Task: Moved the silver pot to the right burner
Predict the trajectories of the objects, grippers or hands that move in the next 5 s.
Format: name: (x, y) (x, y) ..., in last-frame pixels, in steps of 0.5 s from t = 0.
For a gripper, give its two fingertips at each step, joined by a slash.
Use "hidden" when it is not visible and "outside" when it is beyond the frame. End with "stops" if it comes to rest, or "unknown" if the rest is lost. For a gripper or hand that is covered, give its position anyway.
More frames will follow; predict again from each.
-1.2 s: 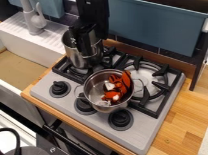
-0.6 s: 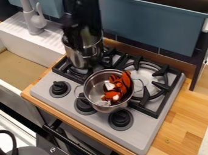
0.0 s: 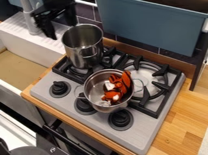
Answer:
tall silver pot: (83, 46) (83, 46) (83, 46) (83, 44) (83, 42) (96, 45) (110, 48) (121, 50) (130, 53) (136, 56) (140, 57)
black robot gripper: (55, 39)/(73, 26) (54, 51)/(74, 37) (57, 56)/(74, 45) (62, 53)/(72, 45) (68, 49)/(71, 45) (82, 53)/(85, 49) (97, 57)/(100, 52) (110, 59)/(113, 55) (120, 62)/(122, 57) (128, 65)/(130, 60) (133, 66)/(135, 60)

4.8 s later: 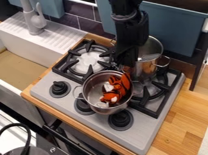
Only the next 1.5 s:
black robot gripper: (132, 67)/(133, 62) (132, 63)/(135, 56) (124, 57)/(132, 44) (104, 41)/(113, 26)

